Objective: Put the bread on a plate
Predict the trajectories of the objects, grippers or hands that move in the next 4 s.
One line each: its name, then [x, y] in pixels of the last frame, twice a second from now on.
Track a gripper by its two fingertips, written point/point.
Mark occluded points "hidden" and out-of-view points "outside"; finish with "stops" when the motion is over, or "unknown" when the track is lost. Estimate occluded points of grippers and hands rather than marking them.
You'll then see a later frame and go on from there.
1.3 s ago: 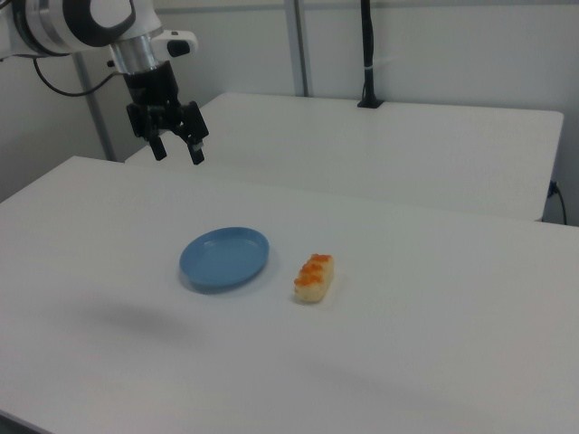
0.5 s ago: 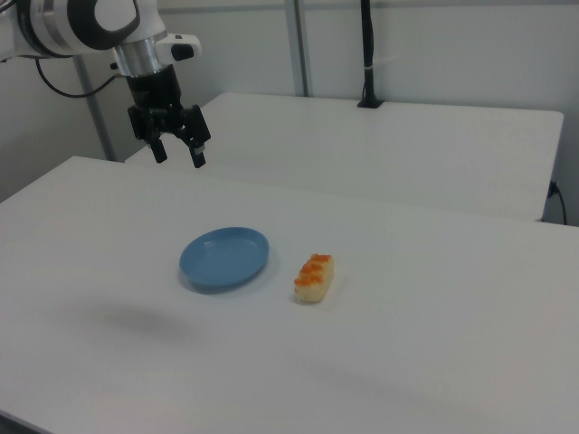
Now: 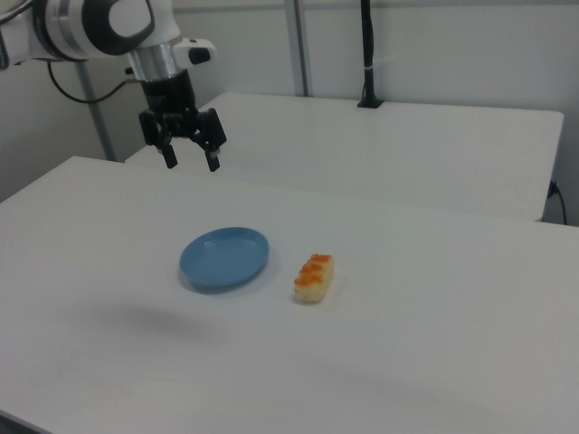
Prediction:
bread roll: [314, 278] [314, 278] [314, 278] [314, 278] [314, 277] [270, 256] [234, 239] [231, 244] [228, 249]
gripper: [215, 169]/[176, 167] [279, 203]/[240, 199] [323, 254]/[285, 248] [330, 274]/[294, 268] [331, 285]/[305, 280] [298, 256]/[279, 252] [241, 246]/[224, 242] [243, 249]/[218, 245] [241, 213]/[209, 209]

